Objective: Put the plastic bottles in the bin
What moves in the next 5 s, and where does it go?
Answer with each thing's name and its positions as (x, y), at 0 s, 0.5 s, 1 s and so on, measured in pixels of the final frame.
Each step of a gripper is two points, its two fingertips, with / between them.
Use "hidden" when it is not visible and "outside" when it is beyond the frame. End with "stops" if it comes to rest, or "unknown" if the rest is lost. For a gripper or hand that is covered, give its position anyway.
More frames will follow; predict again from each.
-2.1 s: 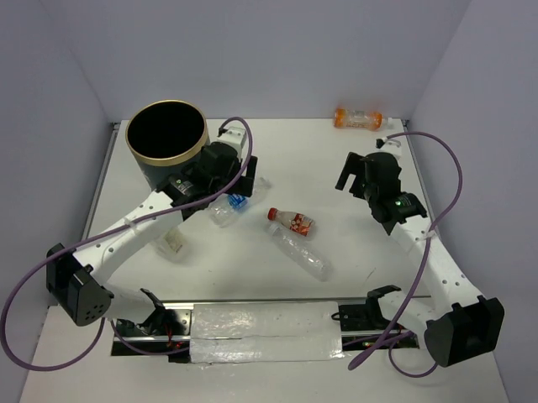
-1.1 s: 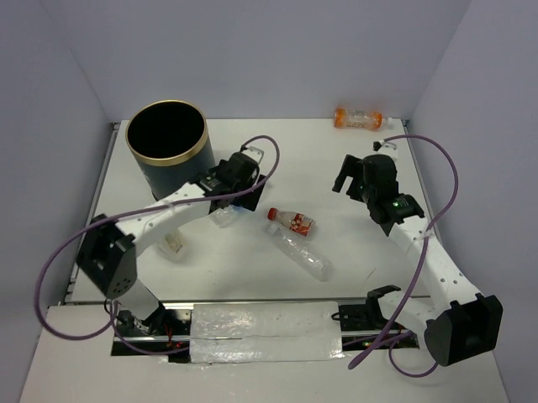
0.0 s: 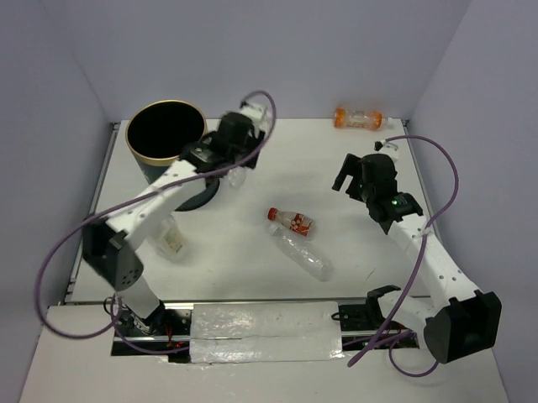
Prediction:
clear bottle with blue label: (246, 152) (214, 127) (186, 139) (178, 142) (179, 140) (179, 140) (179, 140) (179, 140) (179, 140) hidden (179, 140)
small bottle with red cap and label: (292, 221) (292, 221) (292, 221) (292, 221) (291, 221) (291, 221) (292, 220) (289, 203) (282, 176) (222, 116) hidden
slim clear unlabelled bottle: (300, 252) (300, 252) (300, 252) (300, 252) (300, 252) (300, 252) (299, 253) (295, 260) (289, 269) (291, 264) (298, 252)
robot's left gripper: (240, 149)/(255, 155) (164, 89)/(183, 88) (147, 113)/(178, 107) (222, 122)/(253, 126) (271, 205)/(297, 200) (272, 217)/(295, 204) (271, 223)/(292, 209) (276, 213)/(286, 206) (276, 170)/(287, 166) (158, 76)/(173, 69) (124, 102)/(154, 92)
robot's right gripper: (337, 179)/(365, 189) (335, 179)/(362, 190) (335, 179)/(362, 190) (336, 179)/(363, 190) (349, 175)/(377, 187) (345, 179)/(373, 190) (343, 179)/(371, 191) (342, 181)/(370, 192) (341, 181)/(368, 192) (334, 181)/(361, 192) (336, 182)/(363, 192)

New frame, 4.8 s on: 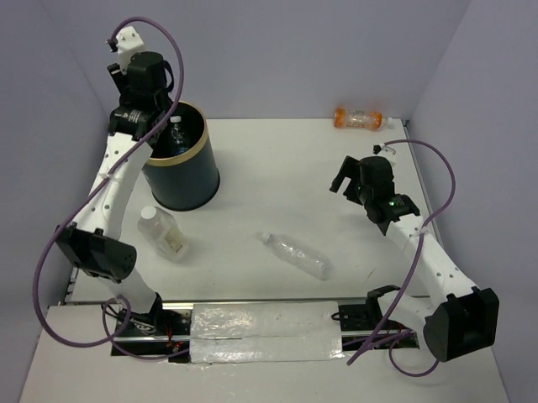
clear bottle with blue label: (179, 140) hidden (167, 149) hidden hidden hidden (164, 144) (164, 144) (164, 144) (164, 144) hidden
slim clear unlabelled bottle: (296, 255) (303, 244) (299, 253) (301, 253) (296, 253) (289, 233) (283, 207) (282, 201) (282, 202) (264, 185) hidden
robot's left gripper: (127, 86)/(143, 79) (159, 105)/(191, 98) (206, 179)/(233, 172) (172, 153)/(198, 138) (187, 152)/(212, 137) (220, 163)/(244, 149) (259, 167)/(279, 156) (267, 174)/(287, 166) (276, 172)/(285, 170) (262, 159)/(273, 159) (214, 92)/(228, 93)
robot's right gripper: (334, 182)/(361, 192) (326, 187)/(355, 189) (289, 233)/(314, 220) (285, 256)/(308, 242) (286, 257)/(303, 247) (278, 238)/(296, 228) (272, 204)/(292, 195) (272, 205)/(291, 197) (273, 208)/(293, 199) (273, 204)/(301, 194) (328, 171)/(363, 172)

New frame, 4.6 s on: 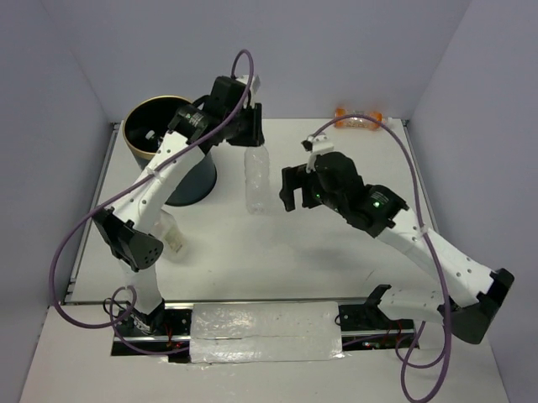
slim clear unlabelled bottle: (257, 175) hidden hidden hidden (166, 160) hidden (164, 160) (165, 160) (165, 160) (165, 160) hidden
bottle with orange label: (361, 119) (361, 119) (361, 119) (361, 119) (361, 119) (361, 119) (361, 119) (361, 119) (362, 120) (354, 125) (323, 142)
robot's left gripper: (252, 140)/(263, 140) (192, 69)/(207, 70) (133, 65)/(147, 62) (141, 111)/(172, 103) (132, 92)/(166, 79) (155, 122)/(185, 110) (136, 107)/(167, 91) (139, 102)/(170, 87) (145, 102)/(177, 89) (149, 110)/(180, 97) (154, 110)/(186, 100)
robot's right gripper: (282, 193)/(311, 184) (327, 173)/(361, 175) (318, 178)/(352, 178) (311, 184)/(344, 184) (338, 157)/(361, 173) (351, 131)/(356, 154) (352, 107)/(356, 130) (354, 108)/(357, 131) (355, 111)/(356, 130) (356, 120)/(357, 133) (337, 119)/(343, 129)

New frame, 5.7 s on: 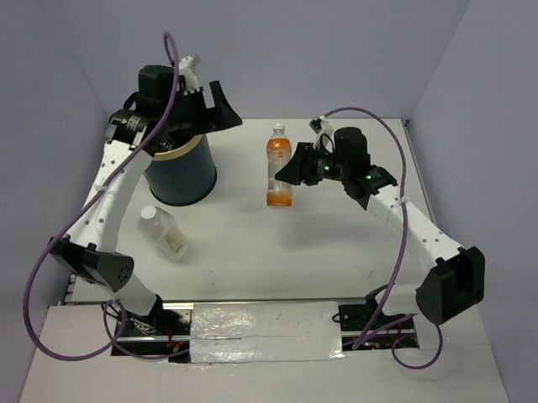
bottle with orange label: (279, 166) (273, 172) (272, 174) (263, 171) (218, 128) (179, 99) (178, 127) (172, 136) stops
robot's left gripper: (216, 125)/(241, 120) (244, 137)/(265, 132) (263, 138)/(274, 136) (265, 137)/(273, 136) (224, 98)/(235, 99) (129, 38)/(145, 36) (164, 93)/(176, 92) (150, 98)/(183, 94) (120, 157)/(152, 143) (129, 207)/(158, 191) (138, 226)/(164, 209)
robot's right gripper: (275, 176)/(286, 175) (270, 181)/(281, 178) (269, 183)/(279, 179) (267, 185)/(282, 180) (285, 167)/(308, 160) (281, 172)/(302, 168) (278, 179)/(297, 176) (276, 181)/(294, 179) (278, 183)/(296, 180) stops

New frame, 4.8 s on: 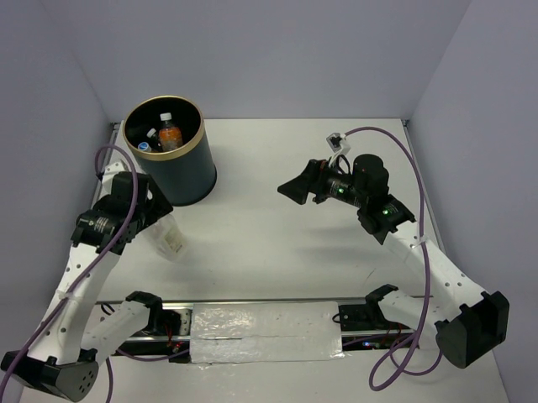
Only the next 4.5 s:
clear bottle with blue label: (165, 144) (165, 144) (165, 144) (165, 144) (165, 144) hidden (168, 144) (175, 144) (177, 143) hidden
bottle with orange label: (170, 138) (170, 138) (170, 138) (170, 138) (170, 138) (170, 138) (174, 140) (184, 146) (184, 149) hidden
large clear bottle with beige label: (163, 234) (163, 233) (162, 228) (160, 220) (161, 186) (155, 137) (143, 113) (158, 131) (165, 133) (171, 139)
robot's left gripper: (136, 221)/(164, 204) (137, 225)/(162, 209) (132, 221)/(157, 208) (138, 216)/(153, 209) (128, 175)/(144, 168) (120, 119)/(137, 111) (108, 101)/(125, 92) (136, 112)/(152, 106) (138, 114)/(170, 104) (157, 100)/(191, 93)
robot's right gripper: (279, 187)/(296, 183) (278, 189)/(294, 185) (276, 191)/(292, 188) (276, 191)/(292, 189) (277, 191)/(294, 188) (279, 192)/(296, 191) (276, 191)/(293, 190) (275, 193)/(292, 192) (276, 192)/(293, 192) (281, 193)/(300, 193)

